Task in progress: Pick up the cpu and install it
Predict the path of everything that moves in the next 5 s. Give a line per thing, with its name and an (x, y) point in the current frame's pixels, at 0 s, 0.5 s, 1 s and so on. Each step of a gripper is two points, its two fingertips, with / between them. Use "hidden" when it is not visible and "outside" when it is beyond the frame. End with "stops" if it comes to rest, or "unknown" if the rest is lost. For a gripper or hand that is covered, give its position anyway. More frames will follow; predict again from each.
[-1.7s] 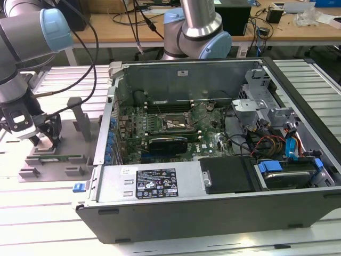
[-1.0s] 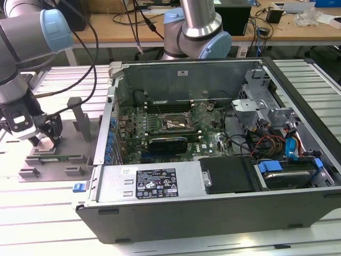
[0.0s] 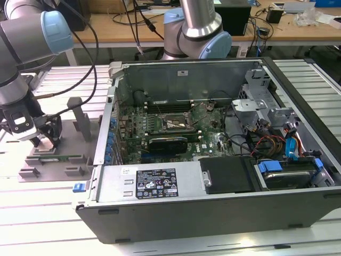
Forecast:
silver square CPU: (46, 144) (44, 141) (41, 137) (36, 130) (31, 124) (27, 117) (22, 109) (16, 100) (11, 91) (6, 82) (1, 73)
gripper: (55, 143)/(38, 144) (54, 141)/(37, 142) (51, 136)/(33, 136) (47, 129)/(29, 130) (43, 123)/(25, 124) (40, 117)/(21, 117) (34, 108)/(15, 108) (30, 101)/(10, 101) (24, 90)/(3, 91) (19, 81)/outside (13, 71)/outside

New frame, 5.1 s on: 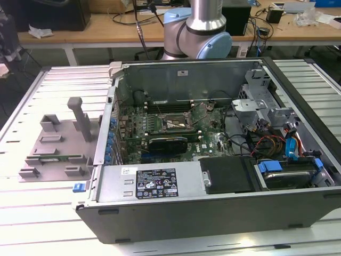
silver square CPU: (0, 71) (1, 64) (1, 57) (2, 50) (6, 45) (20, 47) (34, 49) (49, 51) (65, 52) (82, 53) (92, 54)
gripper: (12, 69)/outside (5, 56)/outside outside (3, 43)/outside (18, 43)/outside (33, 44)/(8, 44) (48, 46)/(23, 46) (63, 49)/(39, 49) (76, 51)/(53, 51) (97, 53)/(73, 53) (107, 54)/(84, 54)

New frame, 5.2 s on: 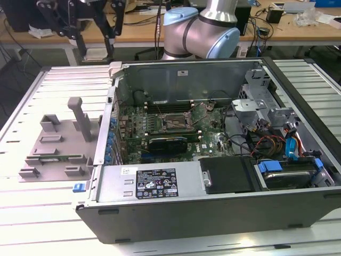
silver square CPU: (96, 55) (106, 57) (117, 59) (130, 61) (143, 63) (153, 66) (161, 69) (163, 72) (165, 75) (167, 78) (169, 81)
gripper: (110, 55)/(86, 55) (119, 58)/(96, 58) (130, 60)/(108, 60) (144, 63)/(123, 63) (157, 64)/(136, 64) (164, 65)/(144, 65) (171, 70)/(151, 70) (174, 73)/(154, 73) (176, 76)/(156, 76) (178, 78)/(159, 79) (179, 82)/(160, 82)

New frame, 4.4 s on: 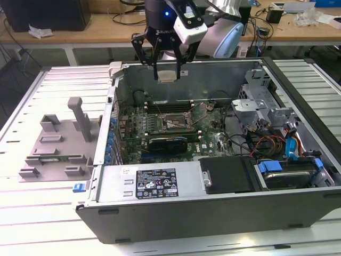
silver square CPU: (167, 77) (168, 80) (170, 84) (172, 88) (173, 91) (173, 93) (173, 95) stops
gripper: (177, 78)/(158, 78) (179, 81)/(160, 82) (182, 85)/(164, 86) (182, 88)/(165, 89) (182, 92)/(165, 92) (182, 96)/(165, 96) stops

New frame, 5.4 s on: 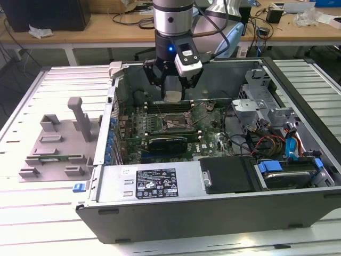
silver square CPU: (173, 97) (172, 98) (172, 98) (172, 98) (172, 99) (172, 100) (172, 100) (172, 100) (172, 101) (173, 102) (173, 104)
gripper: (182, 99)/(165, 97) (182, 100)/(166, 97) (182, 101)/(166, 97) (182, 102)/(167, 97) (181, 103)/(168, 97) (180, 105)/(169, 97) (179, 105)/(169, 97) (179, 106)/(170, 97) (178, 107)/(171, 97) (176, 108)/(172, 97) (175, 108)/(173, 98)

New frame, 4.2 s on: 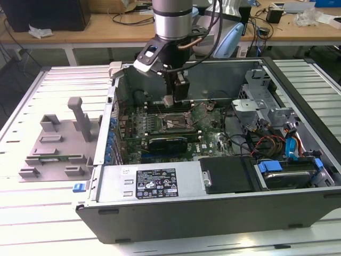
silver square CPU: (173, 101) (173, 103) (173, 105) (174, 107) (174, 109) (174, 112) (174, 114) (175, 116) (175, 117) (175, 119) (175, 121)
gripper: (177, 107)/(171, 97) (176, 108)/(173, 97) (176, 108)/(174, 98) (177, 111)/(175, 100) (177, 115)/(175, 104) (177, 119)/(175, 108) (177, 122)/(176, 111) (177, 123)/(176, 112) (177, 125)/(176, 115) stops

